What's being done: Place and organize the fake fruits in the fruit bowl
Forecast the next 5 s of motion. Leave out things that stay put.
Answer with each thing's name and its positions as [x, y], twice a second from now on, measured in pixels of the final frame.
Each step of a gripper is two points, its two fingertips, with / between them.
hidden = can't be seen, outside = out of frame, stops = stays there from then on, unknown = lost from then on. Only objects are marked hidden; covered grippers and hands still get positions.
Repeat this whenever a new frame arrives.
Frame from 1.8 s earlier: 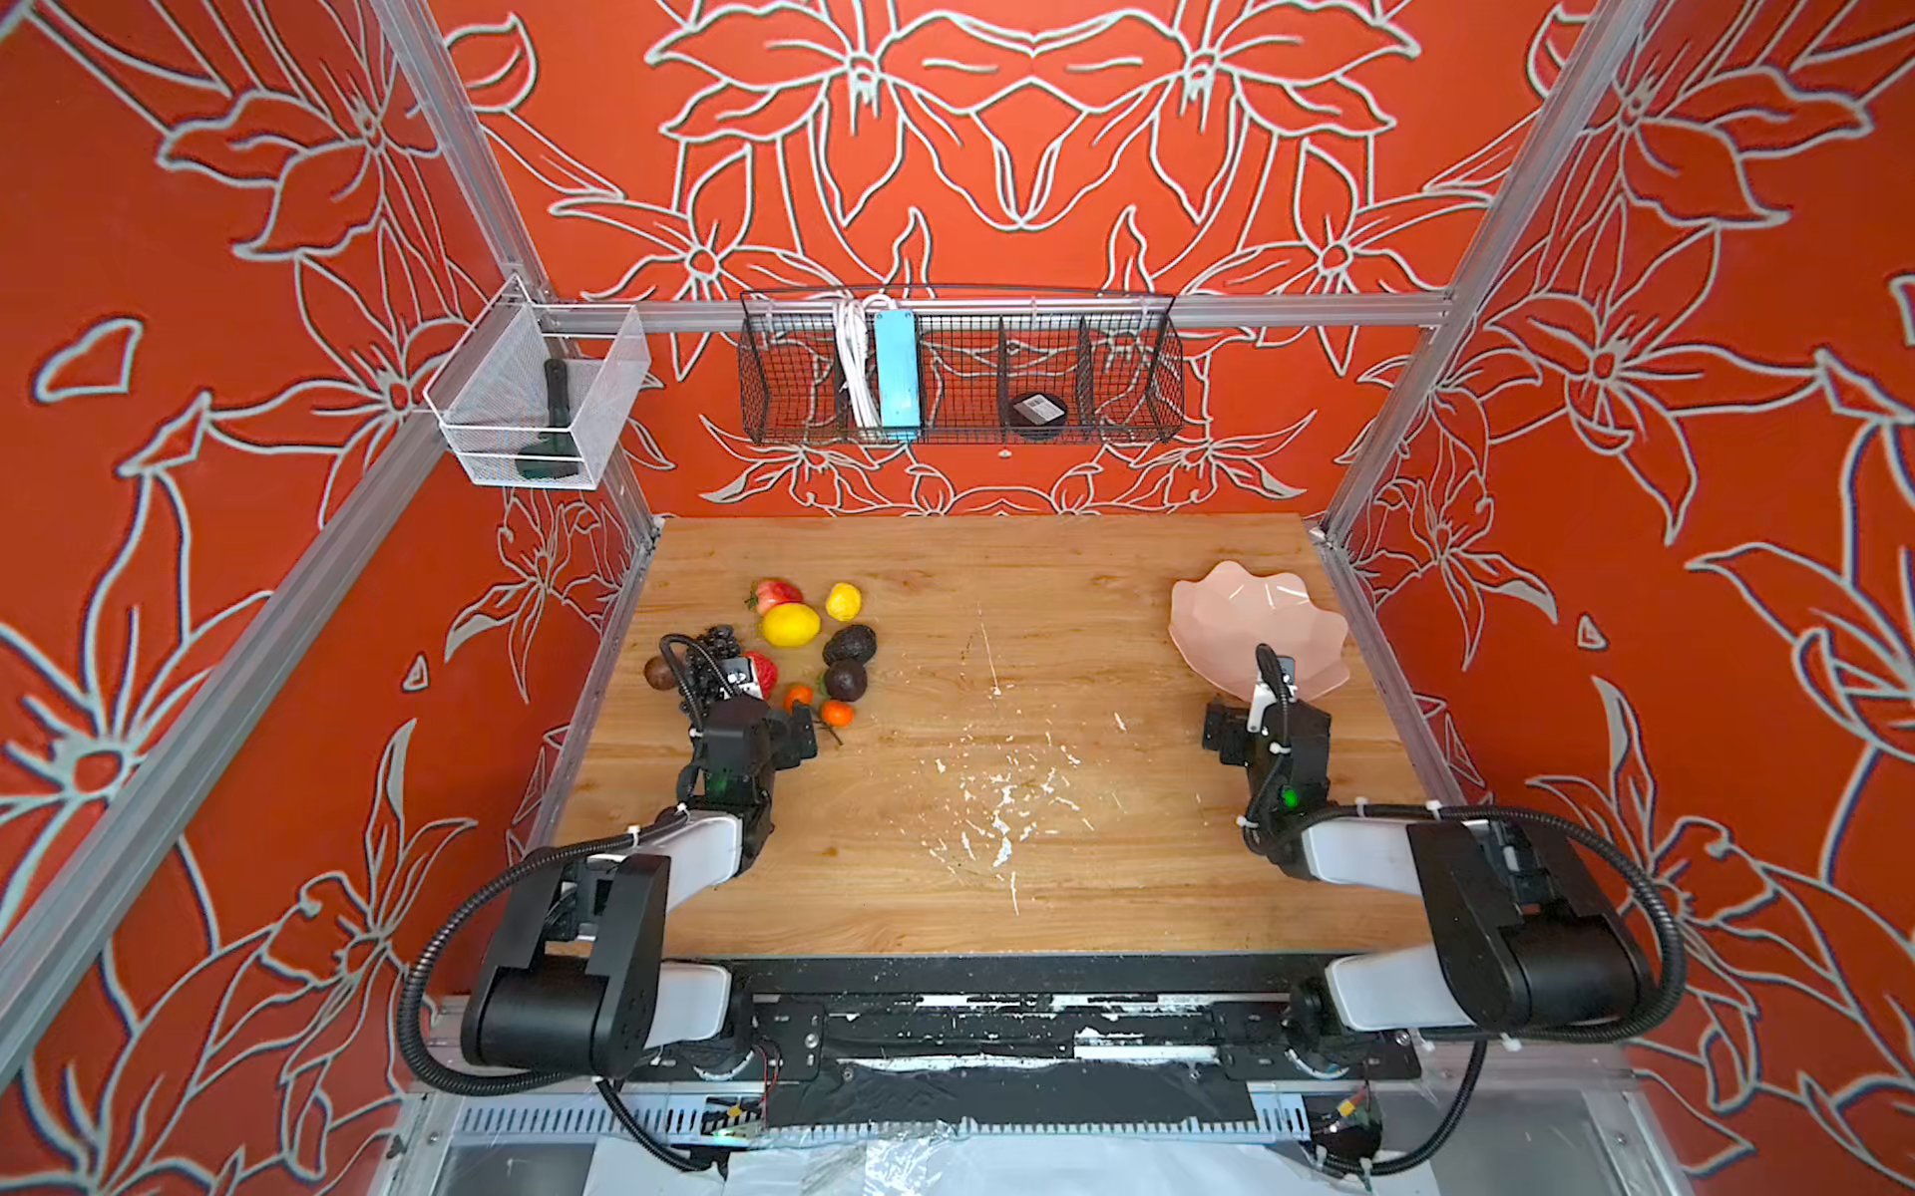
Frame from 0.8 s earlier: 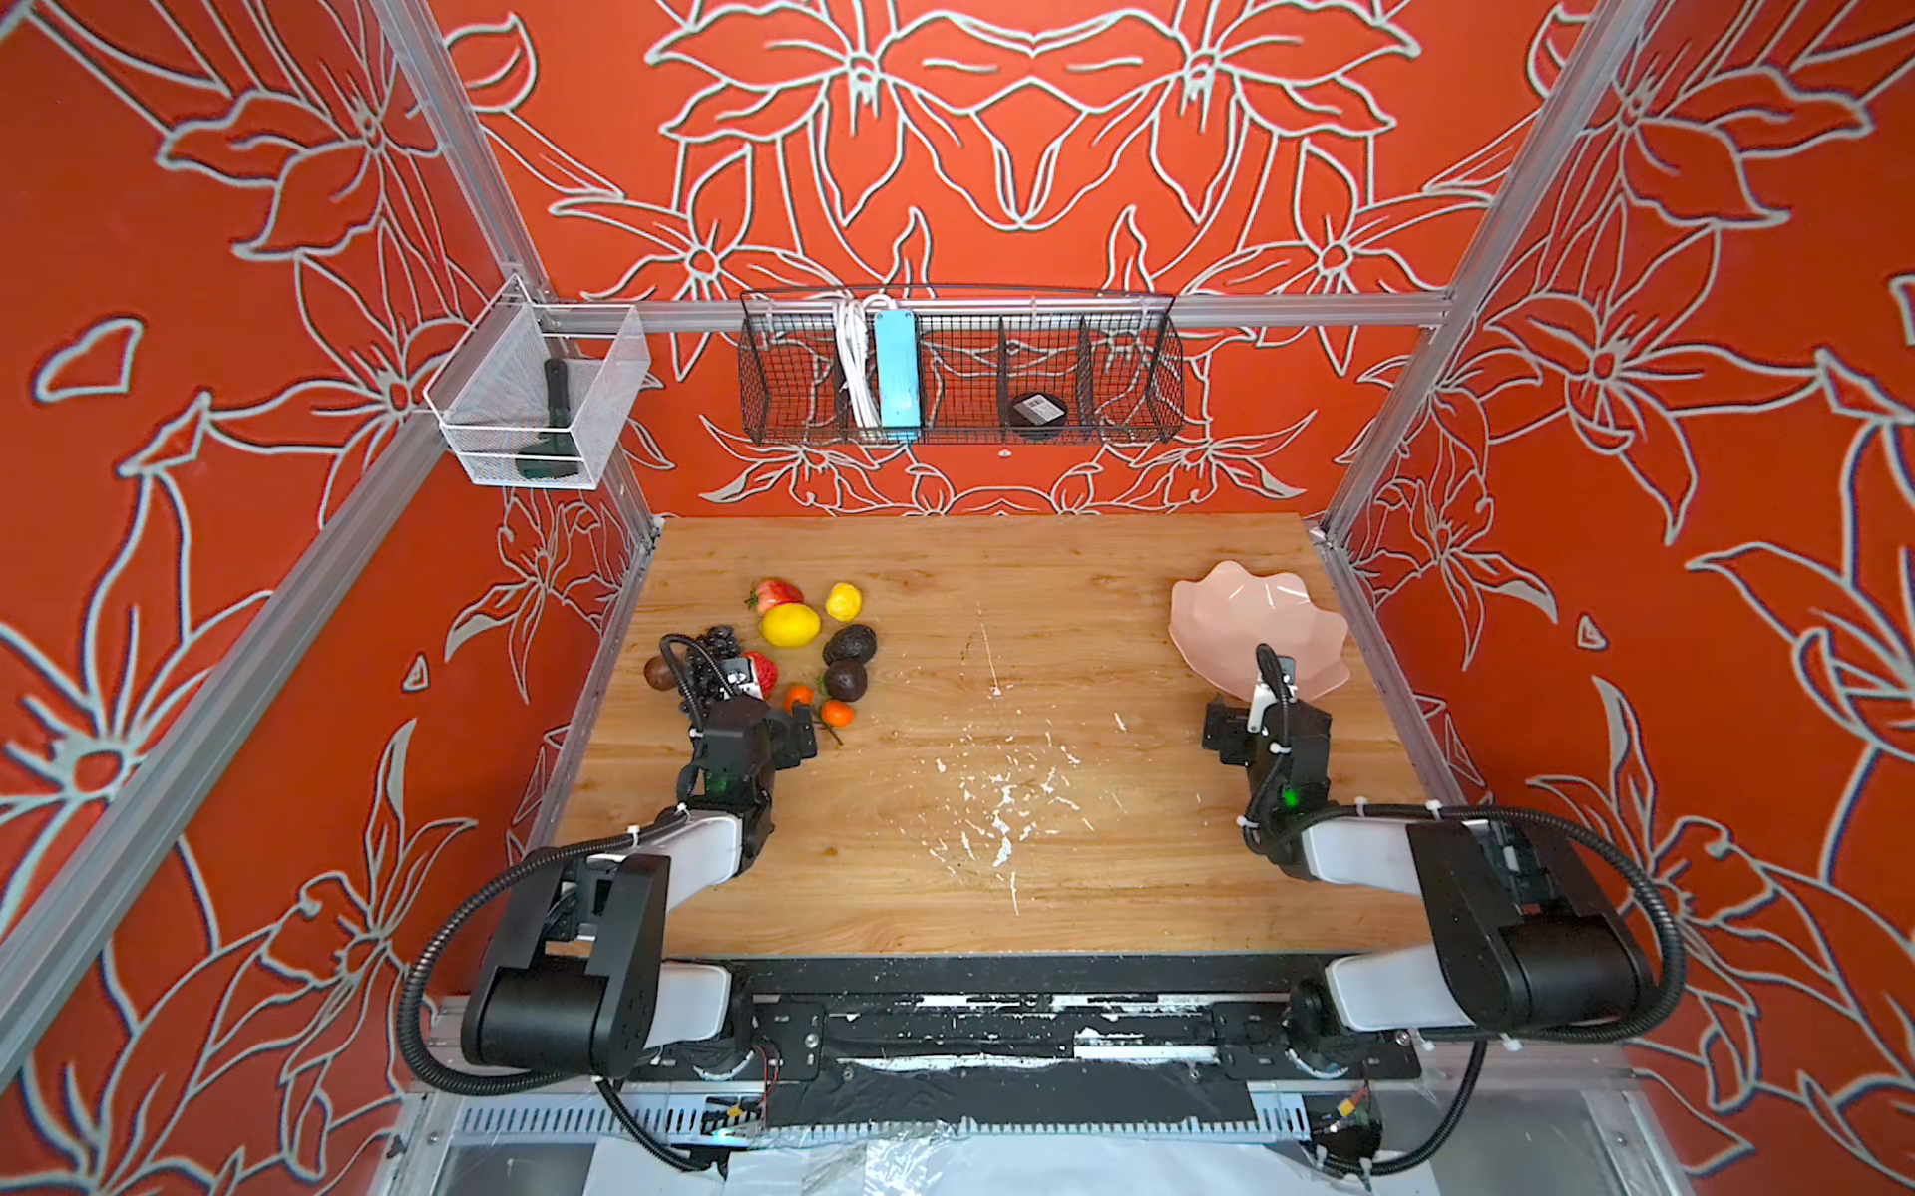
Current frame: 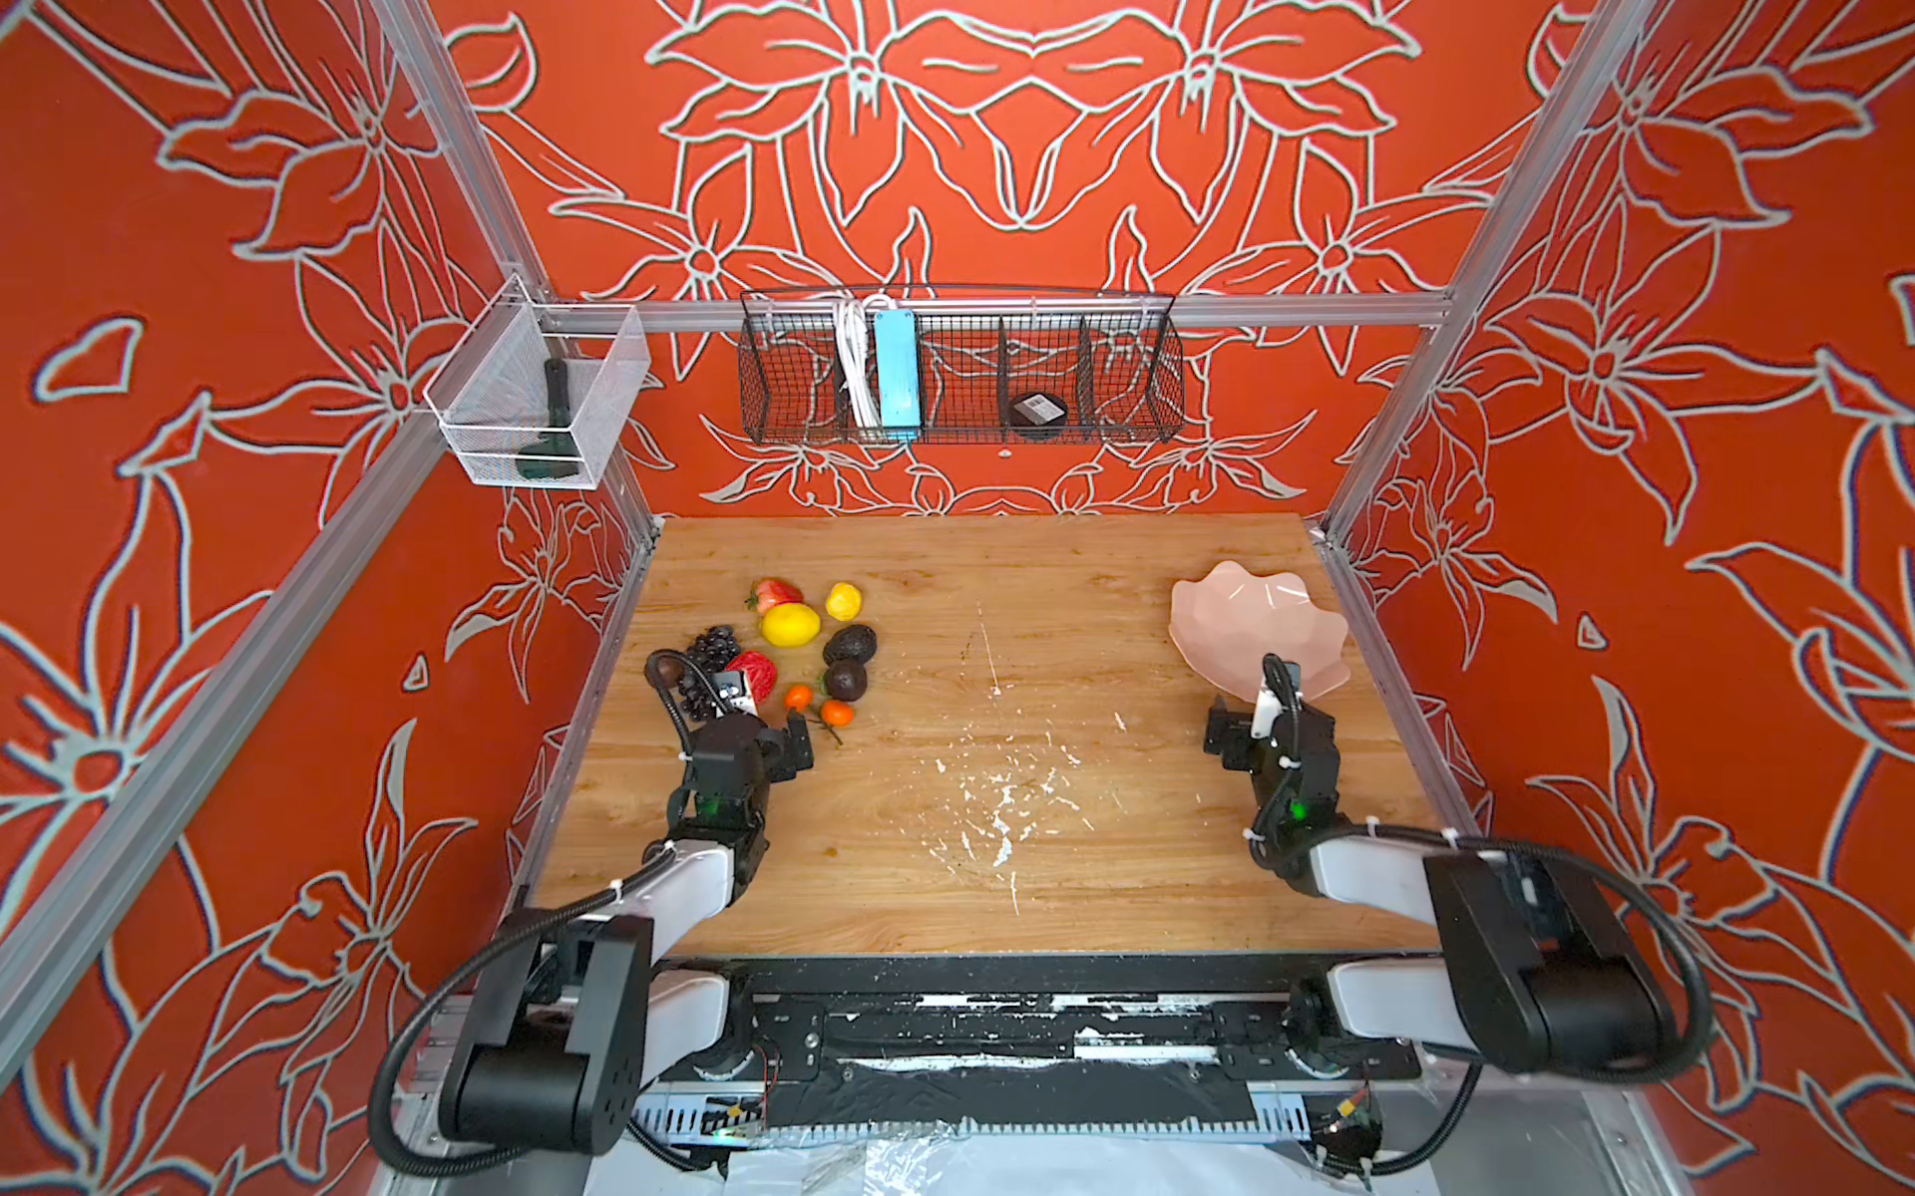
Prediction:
pink scalloped bowl: [1257, 631] [1257, 631] [1257, 631] [1257, 631] [1257, 632] [1255, 634] [1252, 634] [1229, 639] [1122, 672] [1028, 697] [999, 703]
left gripper: [754, 718]/[799, 715] [738, 700]/[783, 685] [771, 713]/[810, 702] [857, 761]/[885, 772] [899, 792]/[923, 811] [883, 798]/[913, 808] [883, 799]/[913, 810] [878, 794]/[905, 803] [825, 798]/[854, 789] [785, 805]/[814, 787] [780, 807]/[810, 789]
right gripper: [1212, 706]/[1254, 709] [1216, 663]/[1258, 677] [1202, 639]/[1237, 651] [1167, 636]/[1190, 631] [1147, 640]/[1167, 626] [1148, 650]/[1175, 640] [1144, 650]/[1171, 644] [1126, 666]/[1151, 660] [1046, 734]/[1064, 722] [974, 783]/[989, 767] [932, 781]/[972, 747]

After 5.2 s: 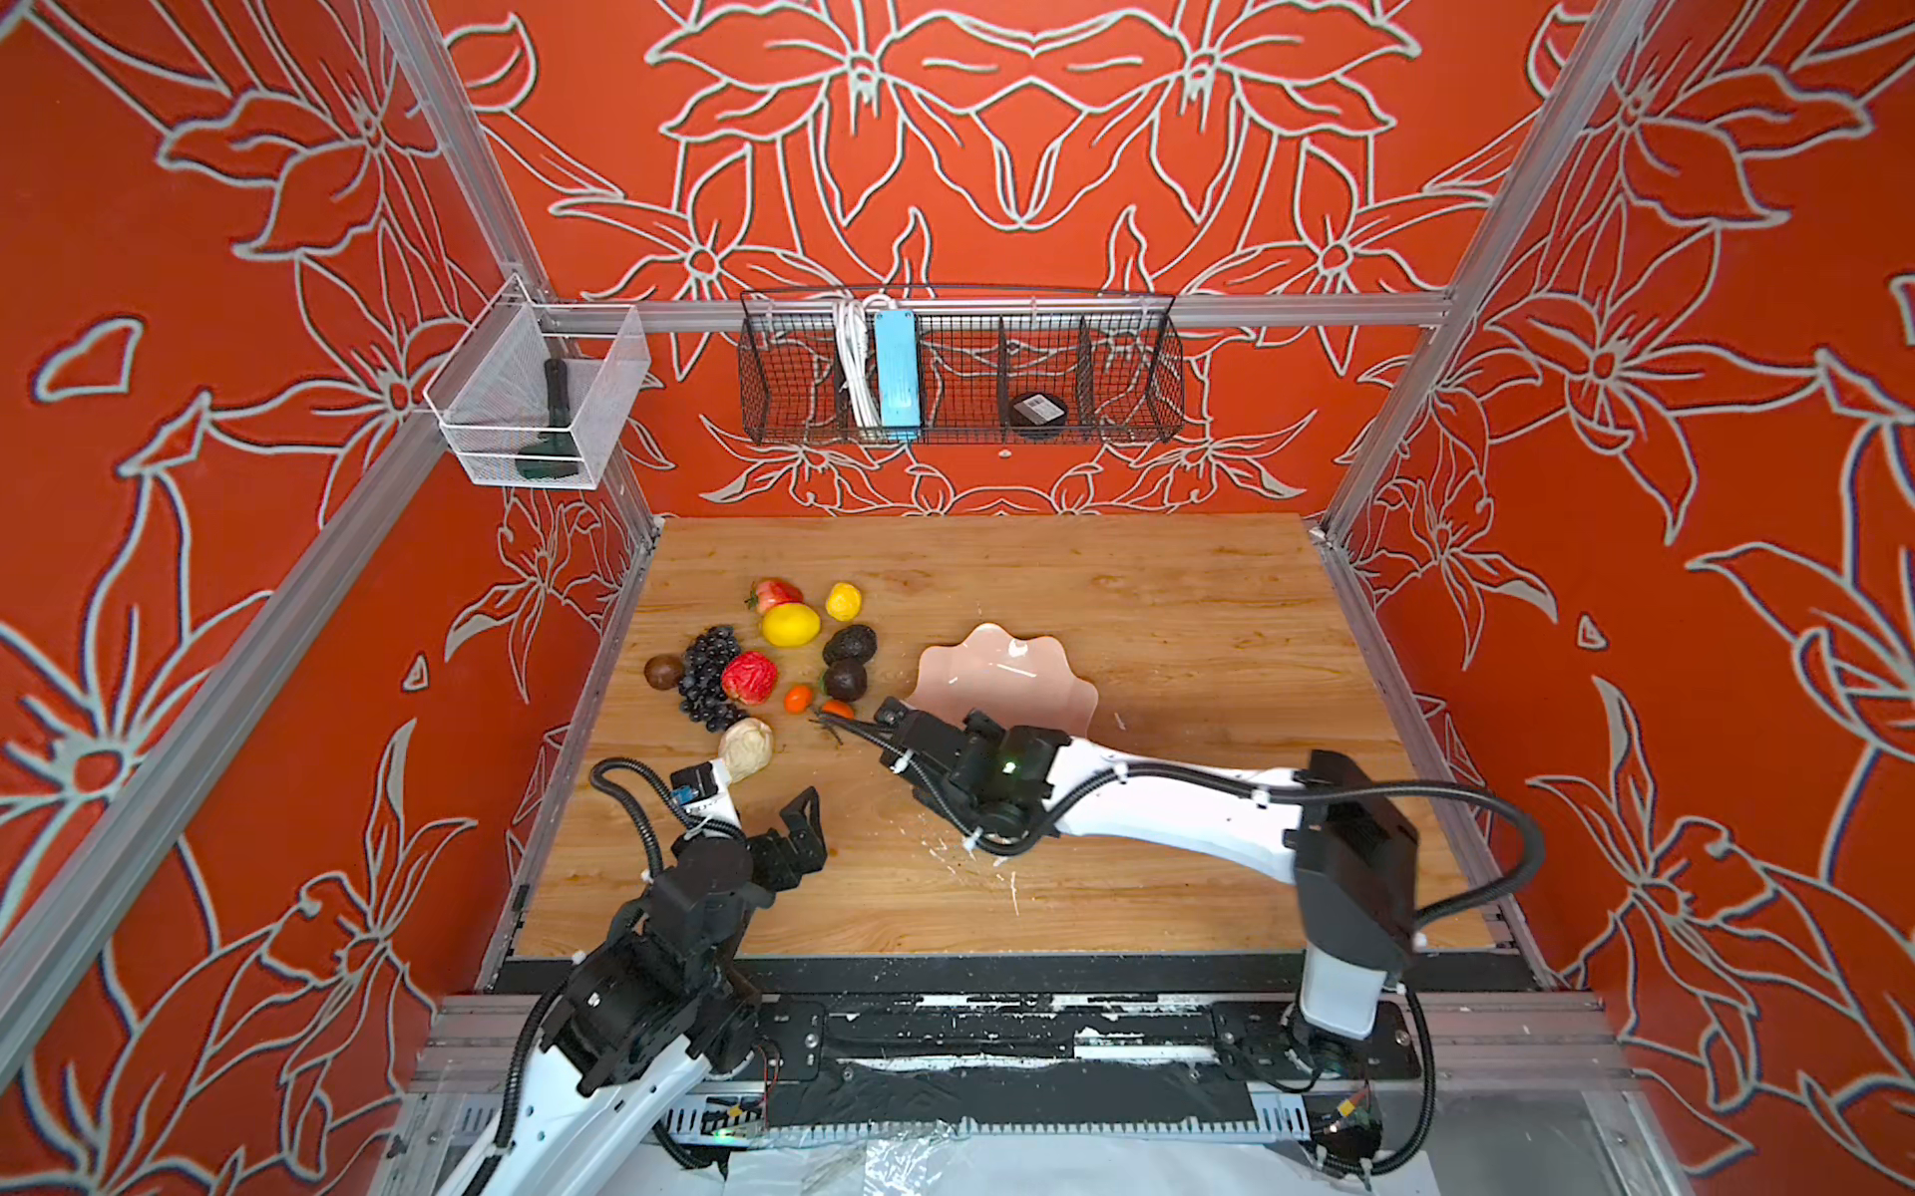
cream pear: [745, 747] [745, 747] [745, 747] [745, 747] [754, 745] [767, 740] [778, 736] [788, 733] stops
left gripper: [784, 807]/[814, 789] [771, 782]/[805, 765] [758, 757]/[796, 742] [745, 733]/[787, 718] [754, 730]/[805, 709] [760, 736]/[813, 706] [768, 744]/[831, 709] [774, 750]/[847, 714] [771, 750]/[833, 712] stops
right gripper: [919, 771]/[976, 727] [992, 801]/[1026, 756] [1066, 831]/[1077, 786] [1140, 861]/[1128, 816] [1143, 867]/[1128, 822] [1139, 869]/[1124, 824] stops

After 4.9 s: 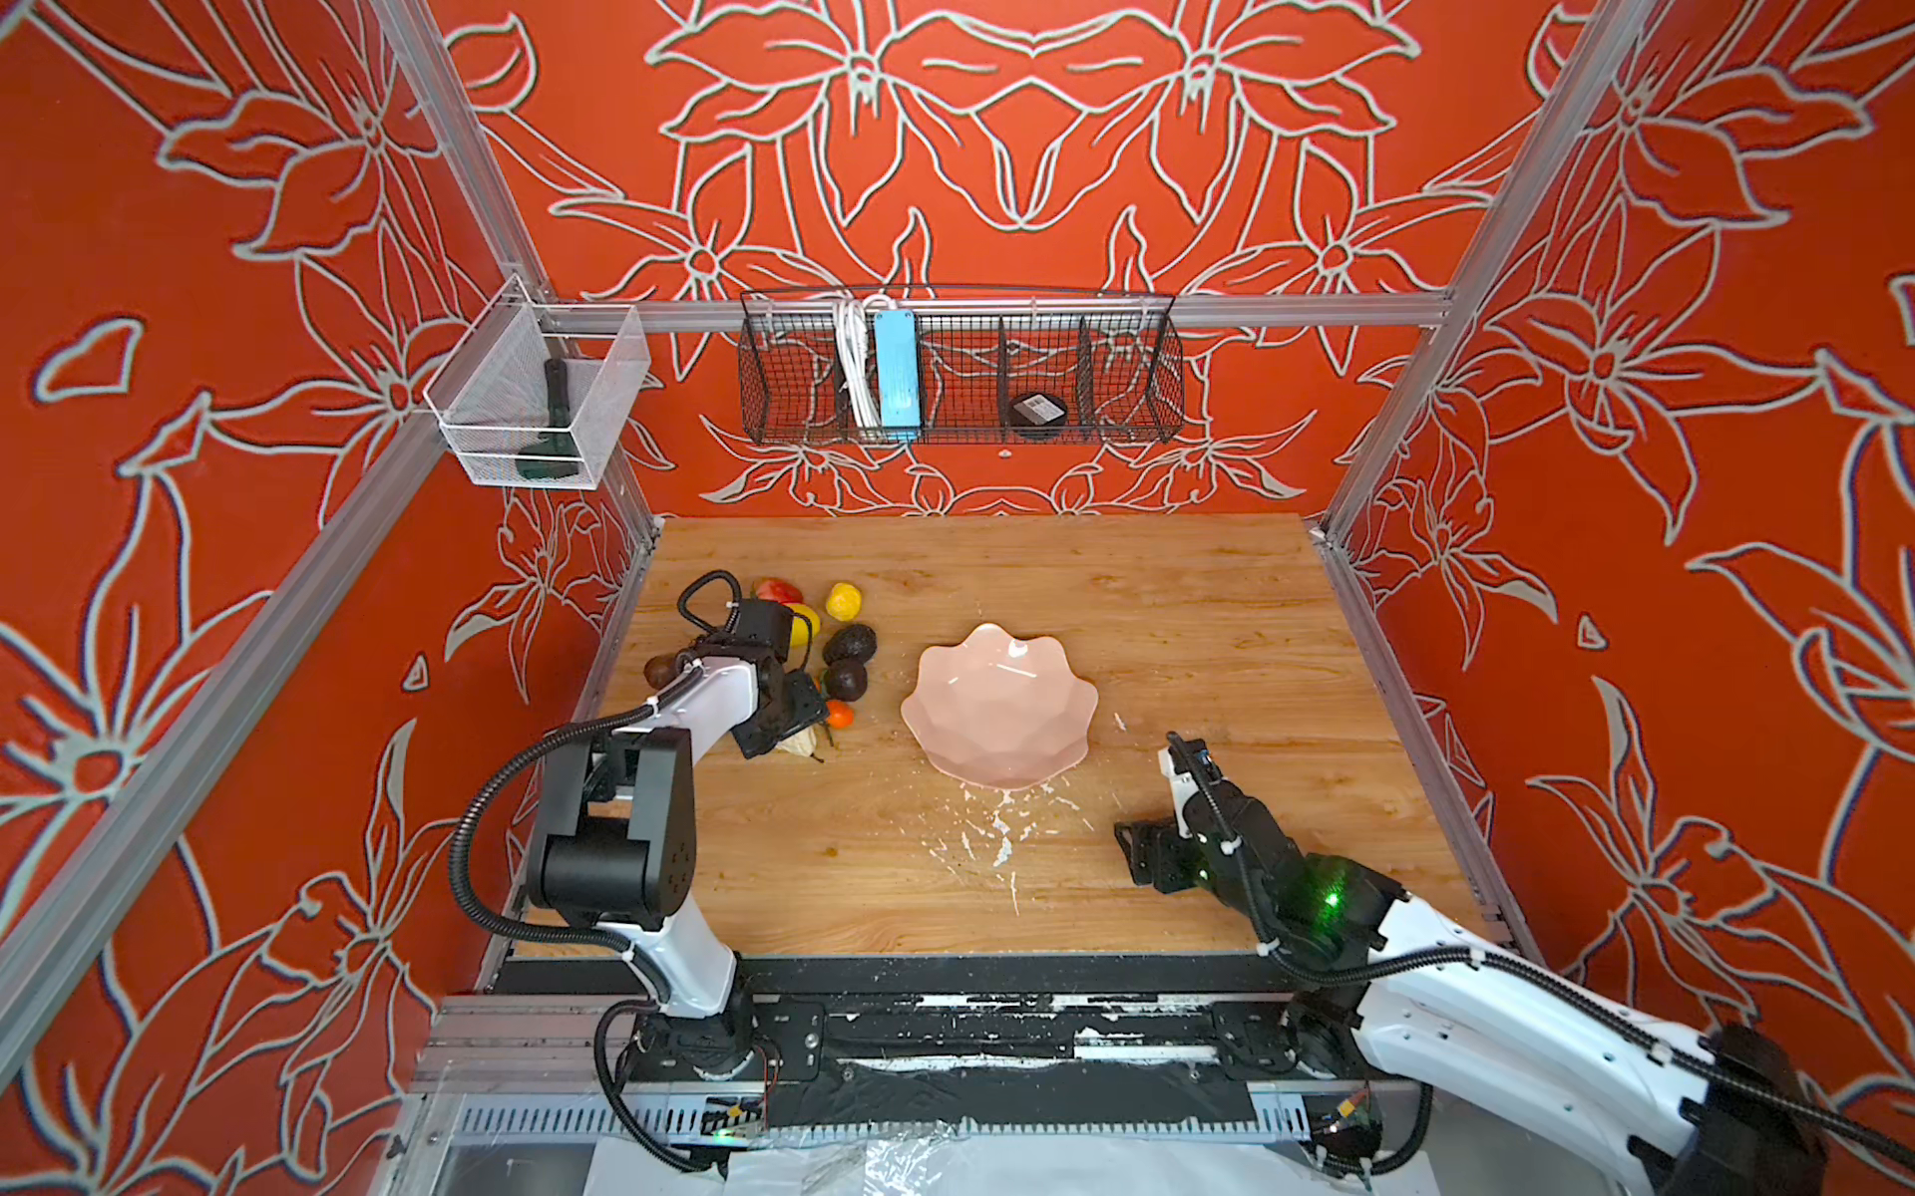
cream pear: [793, 733] [798, 737] [841, 756] [887, 780] [907, 792] [918, 795] [928, 798] [934, 807] [973, 759] [1007, 710] [1013, 705]
left gripper: [763, 747]/[823, 715] [770, 755]/[820, 722] [820, 778]/[853, 737] [866, 804]/[893, 757] [886, 813]/[912, 768] [895, 818]/[922, 771] [904, 822]/[930, 774] [899, 804]/[937, 769] [871, 767]/[914, 761] [850, 763]/[885, 772] [856, 775]/[889, 784]
right gripper: [1134, 873]/[1116, 825] [1125, 878]/[1102, 832] [1058, 877]/[1023, 828] [1002, 878]/[963, 832] [987, 873]/[951, 832] [986, 864]/[954, 828] [982, 852]/[957, 824] [979, 835]/[966, 817] [1015, 776]/[1006, 762] [1044, 722]/[1035, 710] [1044, 705]/[1035, 695]

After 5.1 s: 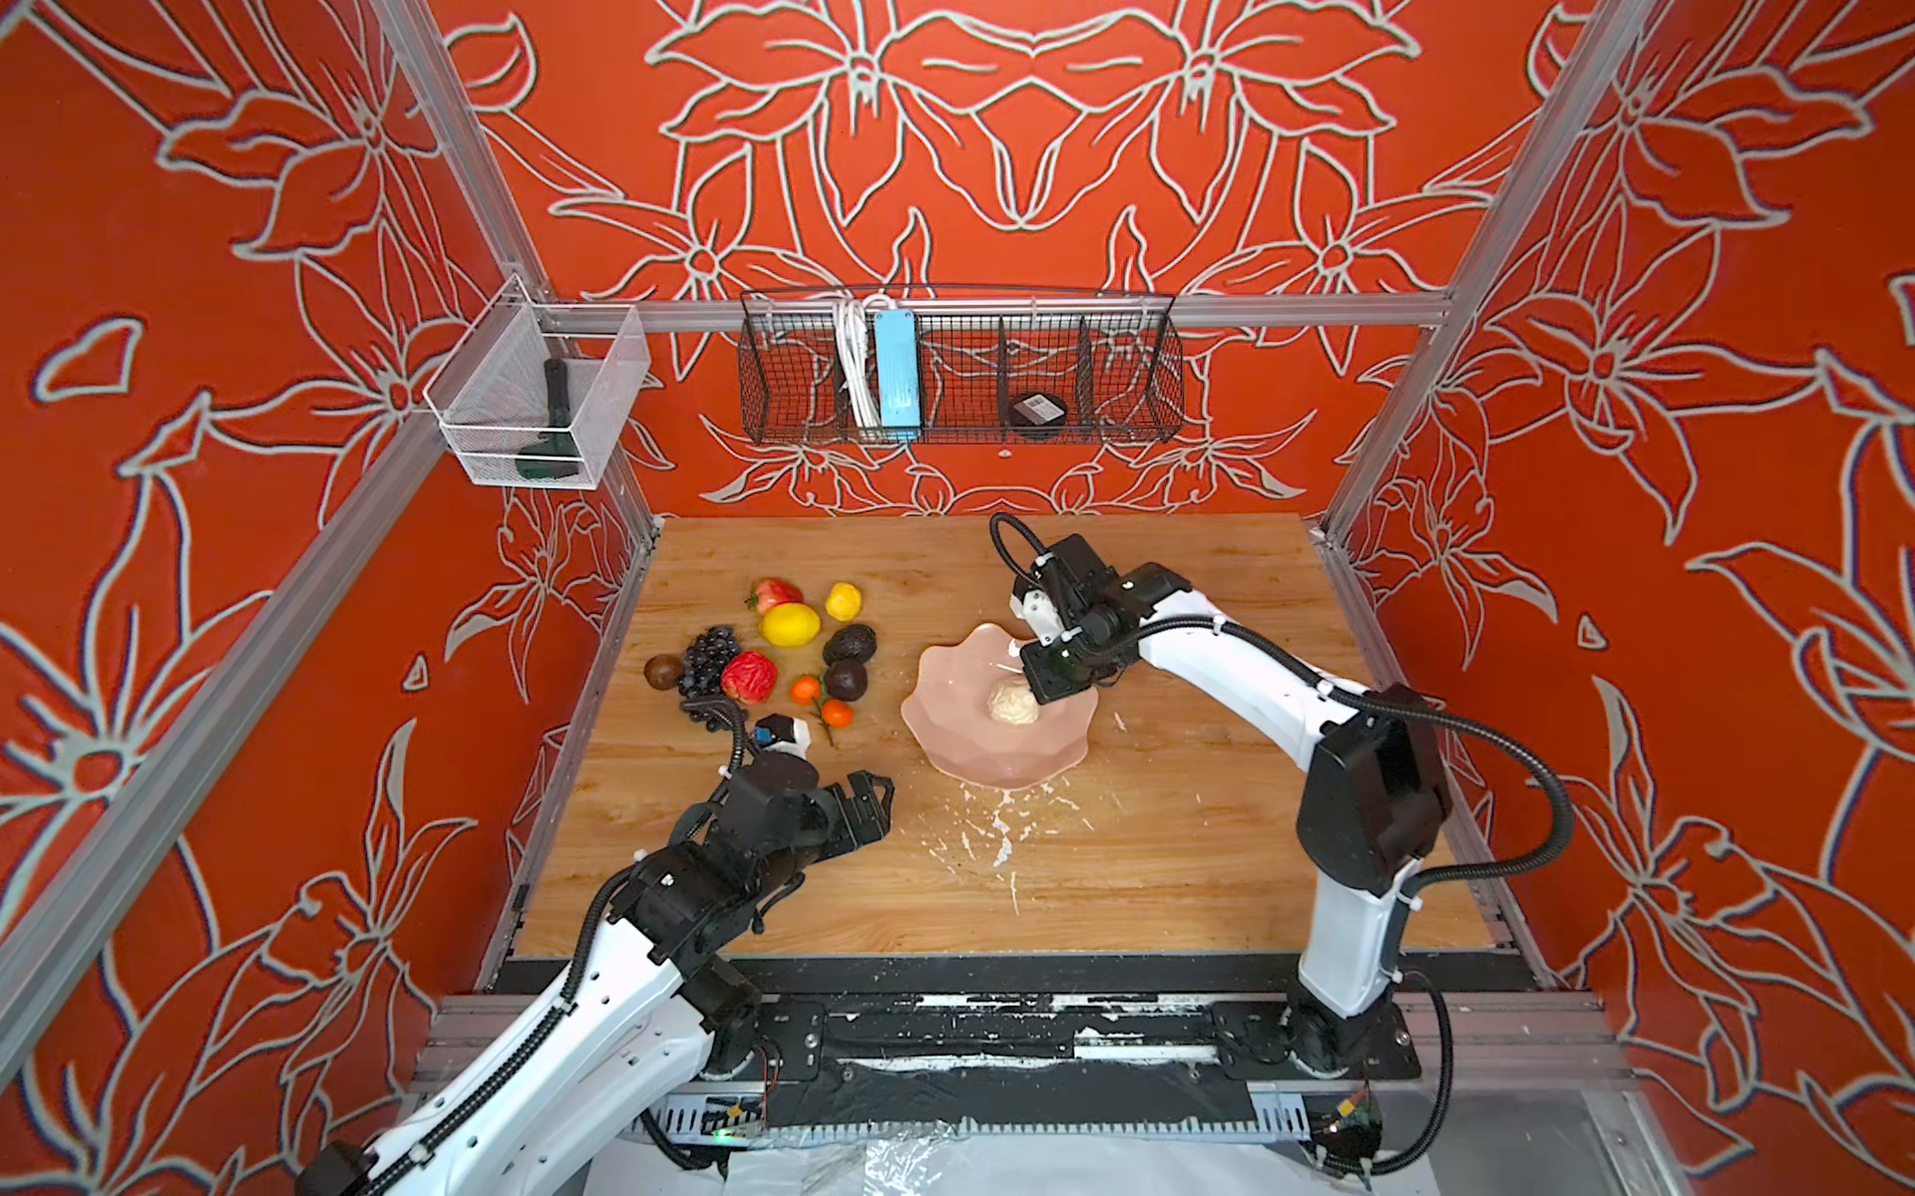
right gripper: [1044, 700]/[1035, 691] [1044, 691]/[1035, 682] [1050, 670]/[1038, 664] [1050, 668]/[1038, 662] [1052, 667]/[1040, 661] [1062, 669]/[1050, 663] [1060, 663]/[1048, 658] [1051, 654]/[1040, 651] stops

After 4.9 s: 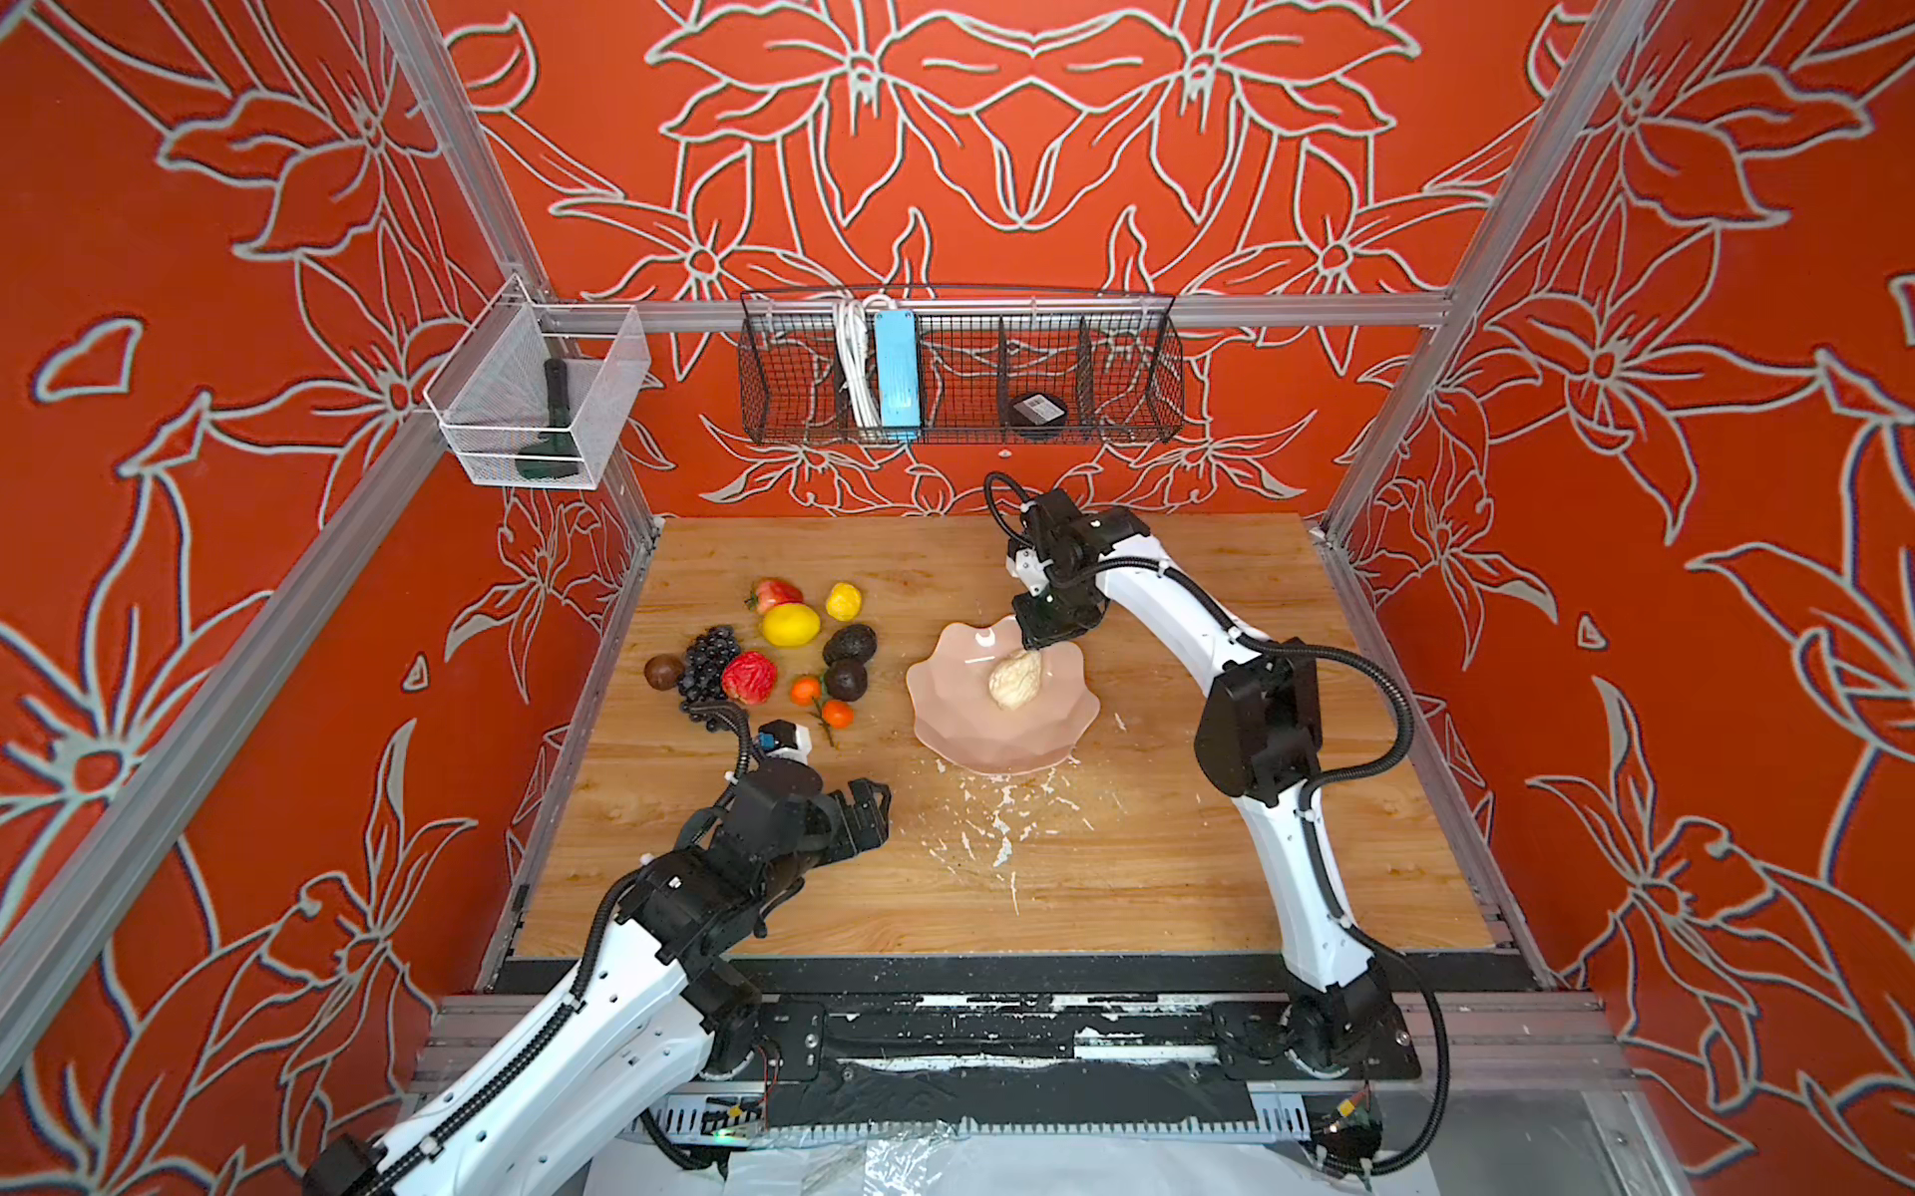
left gripper: [859, 783]/[889, 792] [856, 773]/[889, 782] [815, 718]/[853, 720] [775, 673]/[817, 664] [756, 644]/[803, 627] [761, 648]/[812, 628] [763, 656]/[818, 633] stops
right gripper: [1041, 649]/[1029, 646] [1041, 644]/[1027, 641] [1077, 676]/[1054, 655] [1103, 730]/[1074, 700] [1123, 770]/[1088, 732] stops

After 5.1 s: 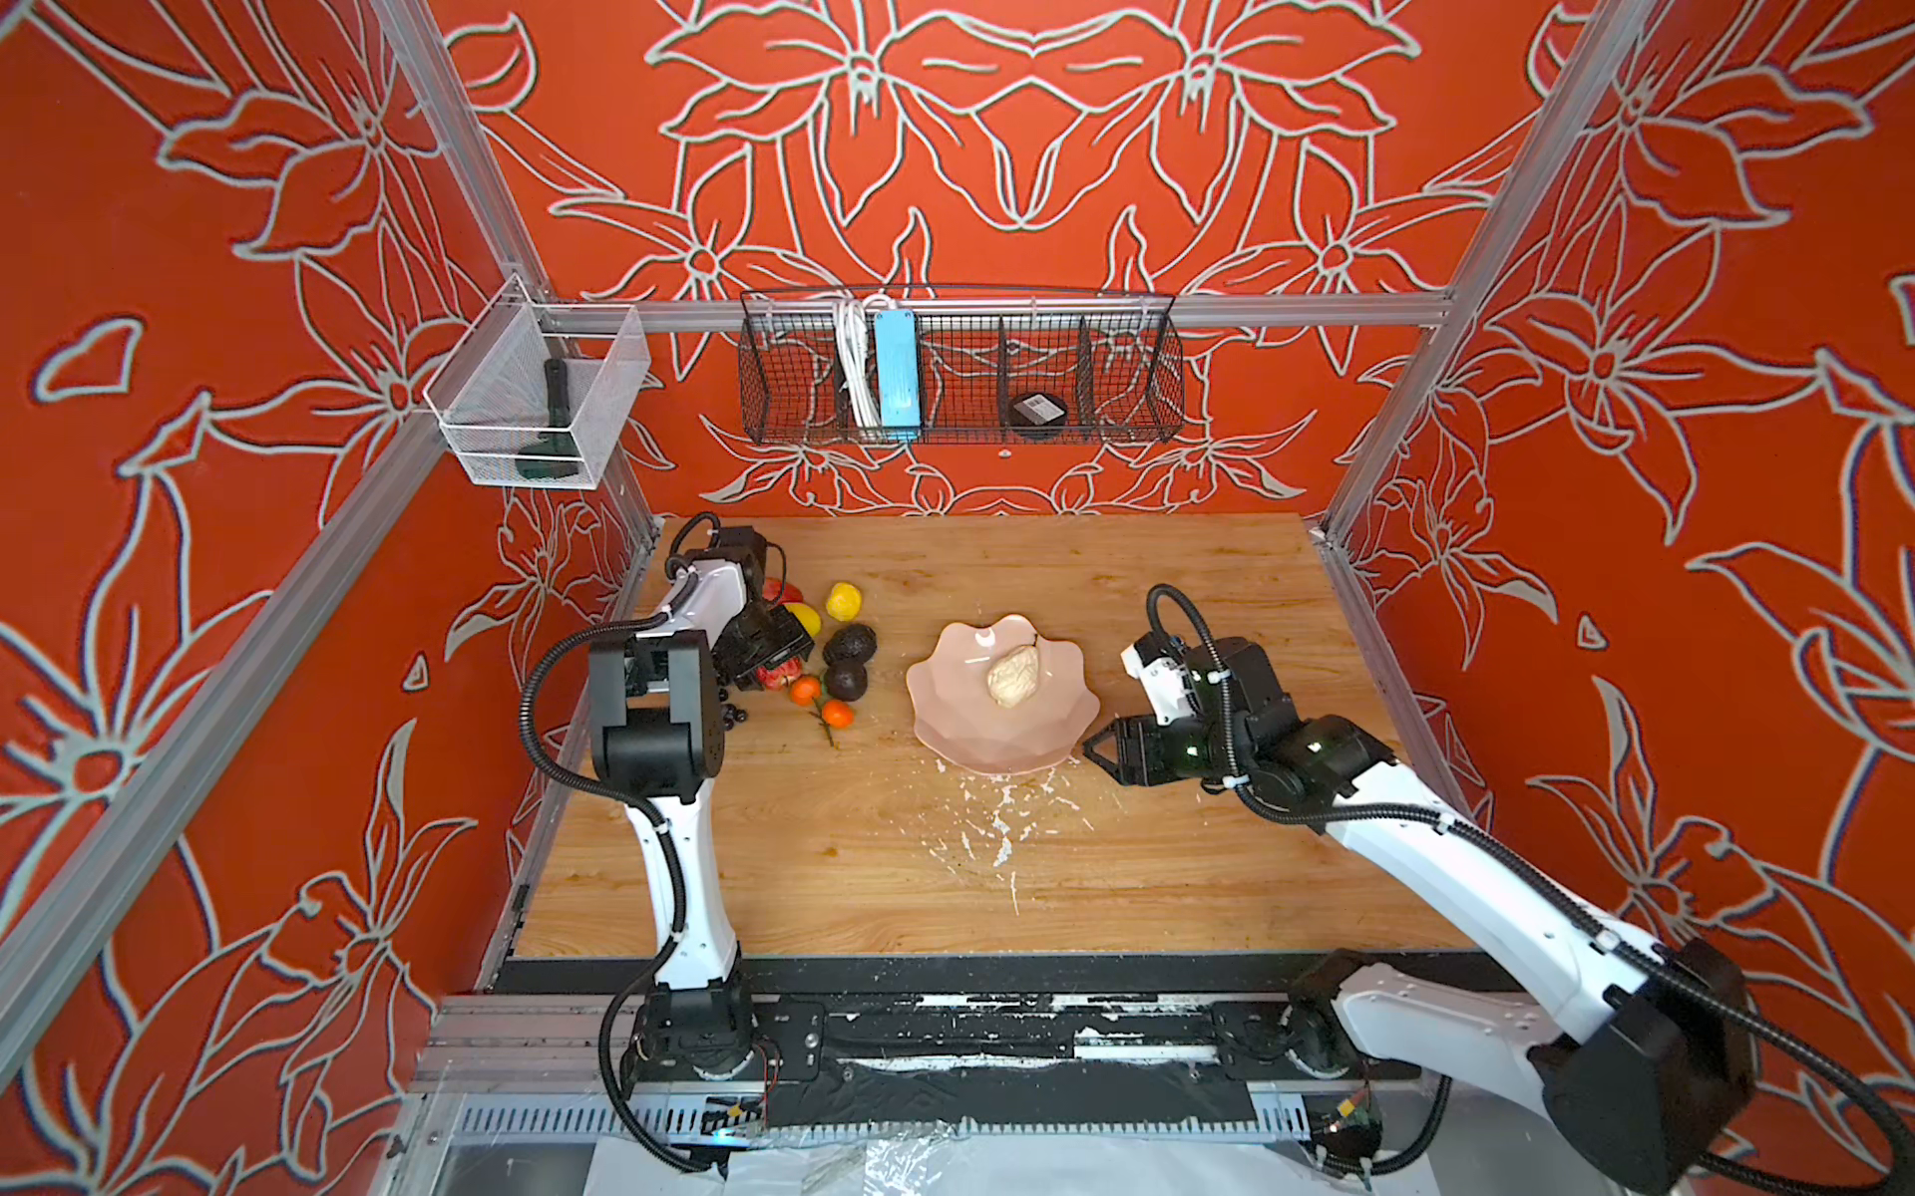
red apple: [778, 661] [812, 673] [890, 695] [925, 723] [936, 727] [939, 727] [939, 727] [948, 721] [974, 712] [1003, 717] [1020, 721]
left gripper: [757, 670]/[808, 643] [792, 687]/[839, 653] [871, 724]/[908, 672] [904, 753]/[938, 698] [915, 758]/[947, 700] [919, 759]/[948, 700] [919, 759]/[948, 700] [921, 777]/[952, 689] [903, 773]/[939, 695] [847, 759]/[879, 707] [814, 750]/[844, 715]
right gripper: [1119, 777]/[1083, 745] [1099, 780]/[1062, 746] [1048, 786]/[1009, 750] [999, 791]/[964, 757] [977, 774]/[952, 744] [968, 756]/[952, 729] [963, 747]/[952, 727] [970, 744]/[961, 723] [1004, 730]/[995, 708] [1025, 735]/[1011, 705] [1038, 739]/[1020, 703]

